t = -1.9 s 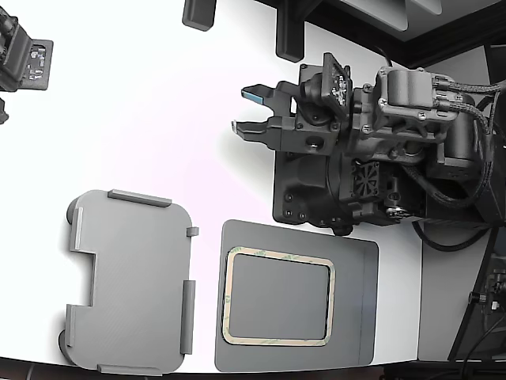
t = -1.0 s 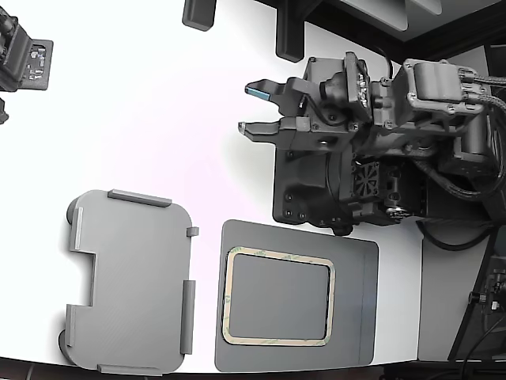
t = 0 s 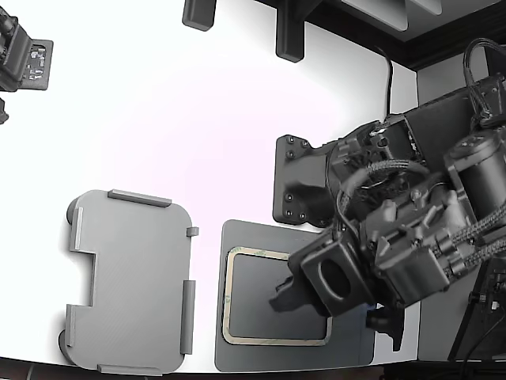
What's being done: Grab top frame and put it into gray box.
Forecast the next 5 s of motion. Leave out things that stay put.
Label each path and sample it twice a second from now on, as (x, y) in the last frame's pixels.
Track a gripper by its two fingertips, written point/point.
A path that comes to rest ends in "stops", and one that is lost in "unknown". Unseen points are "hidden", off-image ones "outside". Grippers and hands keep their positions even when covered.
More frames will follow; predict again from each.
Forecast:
thin beige rectangular frame: (280, 298) (280, 298) (280, 298) (280, 298) (280, 298) (280, 298) (280, 298) (280, 298) (282, 299) (290, 305) (287, 305)
black robot gripper: (278, 290)/(270, 303) (320, 312)/(317, 336) (323, 321)/(322, 349) (313, 329)/(313, 356) (307, 331)/(307, 358) (303, 332)/(303, 357) (301, 332)/(301, 355) (300, 333)/(299, 353) (300, 337)/(299, 353) (304, 350)/(302, 363) (286, 343)/(284, 351)

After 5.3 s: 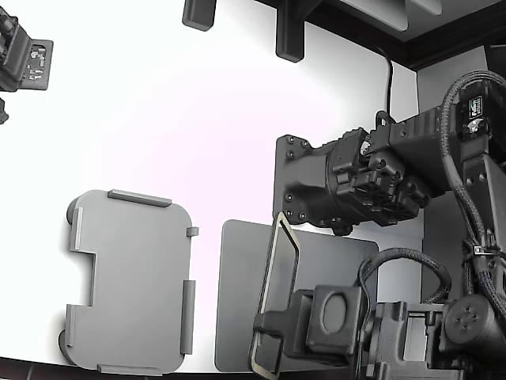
thin beige rectangular frame: (276, 300) (237, 323) (154, 290) (137, 282) (142, 291) (139, 288) (136, 285) (136, 284) (134, 283) stops
black robot gripper: (256, 319)/(254, 325) (228, 271)/(229, 258) (193, 232)/(187, 238) (186, 248)/(182, 254) (187, 255)/(183, 262) (184, 253)/(180, 260) (182, 251)/(178, 258) (181, 249)/(177, 256) (179, 248)/(175, 255) (179, 248)/(172, 256) (182, 241)/(167, 253)

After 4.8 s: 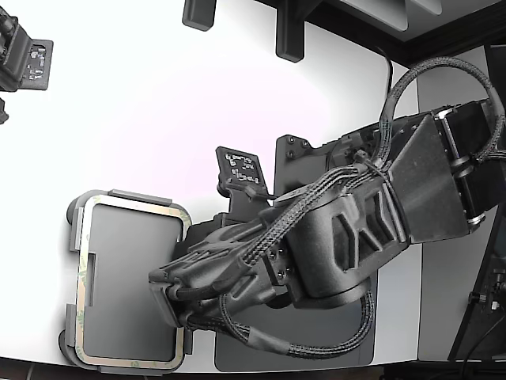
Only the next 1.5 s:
black robot gripper: (180, 247)/(170, 256) (186, 231)/(164, 247) (188, 153)/(162, 170) (238, 74)/(227, 109)

